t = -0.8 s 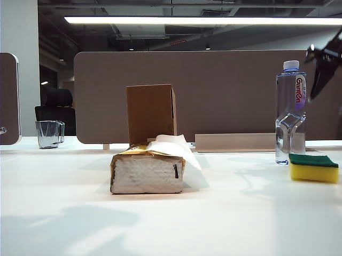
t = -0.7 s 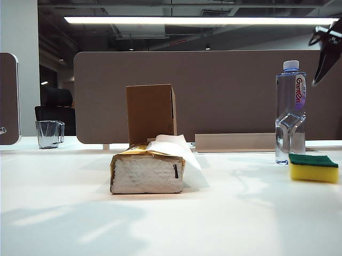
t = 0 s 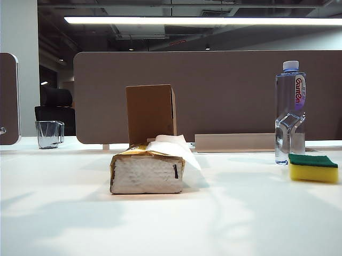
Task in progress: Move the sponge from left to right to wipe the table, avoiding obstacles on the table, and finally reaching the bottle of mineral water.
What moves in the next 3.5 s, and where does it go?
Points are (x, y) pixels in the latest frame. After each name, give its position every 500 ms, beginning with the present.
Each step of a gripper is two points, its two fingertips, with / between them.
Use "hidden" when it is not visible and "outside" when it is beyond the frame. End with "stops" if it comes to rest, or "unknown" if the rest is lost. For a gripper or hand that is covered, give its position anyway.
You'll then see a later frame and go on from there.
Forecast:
robot's right gripper: (339, 1)/outside outside outside outside outside outside stops

